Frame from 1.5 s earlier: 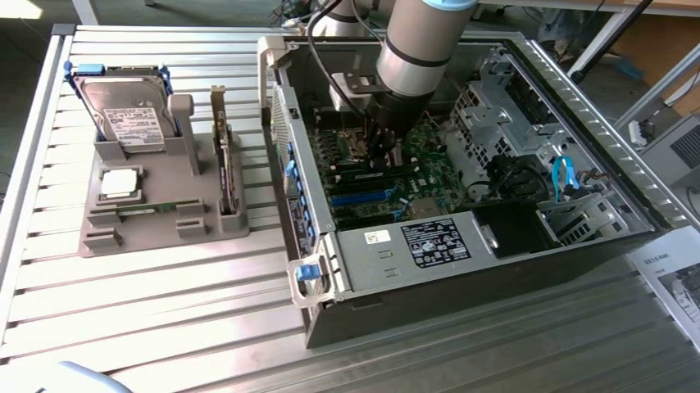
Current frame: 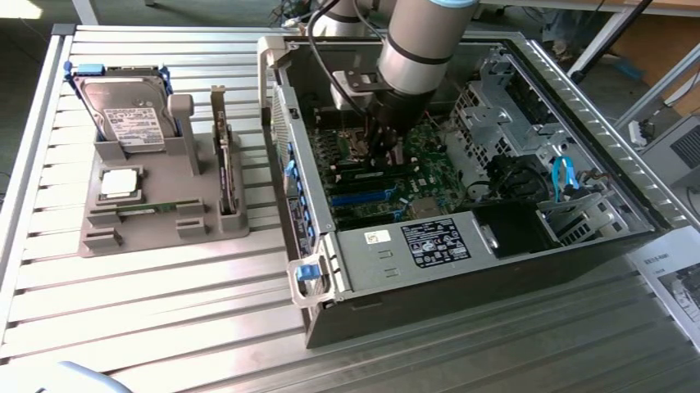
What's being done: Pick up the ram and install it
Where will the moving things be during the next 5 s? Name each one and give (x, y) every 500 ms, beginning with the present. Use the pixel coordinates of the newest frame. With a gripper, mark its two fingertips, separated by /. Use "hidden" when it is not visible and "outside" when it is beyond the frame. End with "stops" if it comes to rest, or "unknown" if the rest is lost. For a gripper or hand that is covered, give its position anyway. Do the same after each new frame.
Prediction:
black robot gripper: (369, 163)/(371, 165) (369, 161)/(371, 163) (370, 159)/(372, 162) (370, 156)/(372, 159) (371, 153)/(373, 156) (371, 150)/(374, 152) (372, 146)/(375, 148) (374, 143)/(376, 145) (375, 138)/(377, 140) (376, 134)/(378, 136) (378, 129)/(380, 131)

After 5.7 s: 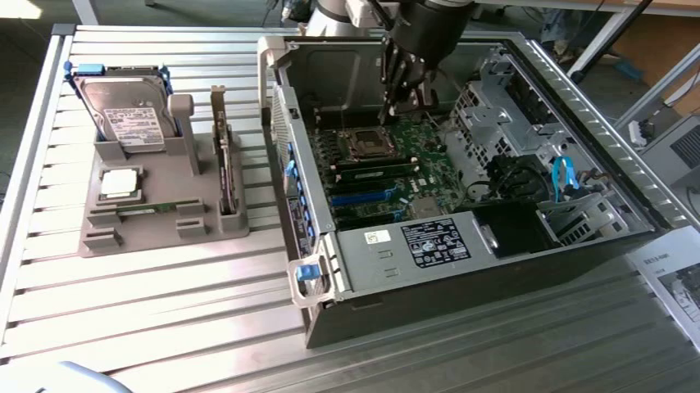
black robot gripper: (381, 121)/(383, 123) (382, 120)/(384, 122) (383, 118)/(385, 120) (384, 117)/(387, 119) (386, 115)/(388, 117) (389, 114)/(391, 116) (393, 114)/(395, 116) (397, 113)/(399, 115) (401, 113)/(403, 115) stops

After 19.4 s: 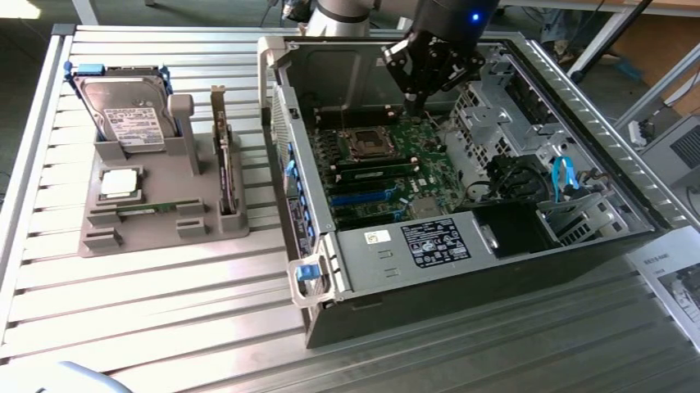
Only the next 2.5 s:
black robot gripper: (413, 115)/(410, 115) (411, 115)/(407, 115) (408, 116)/(405, 116) (405, 116)/(402, 116) (402, 116)/(399, 116) (399, 117)/(395, 117)

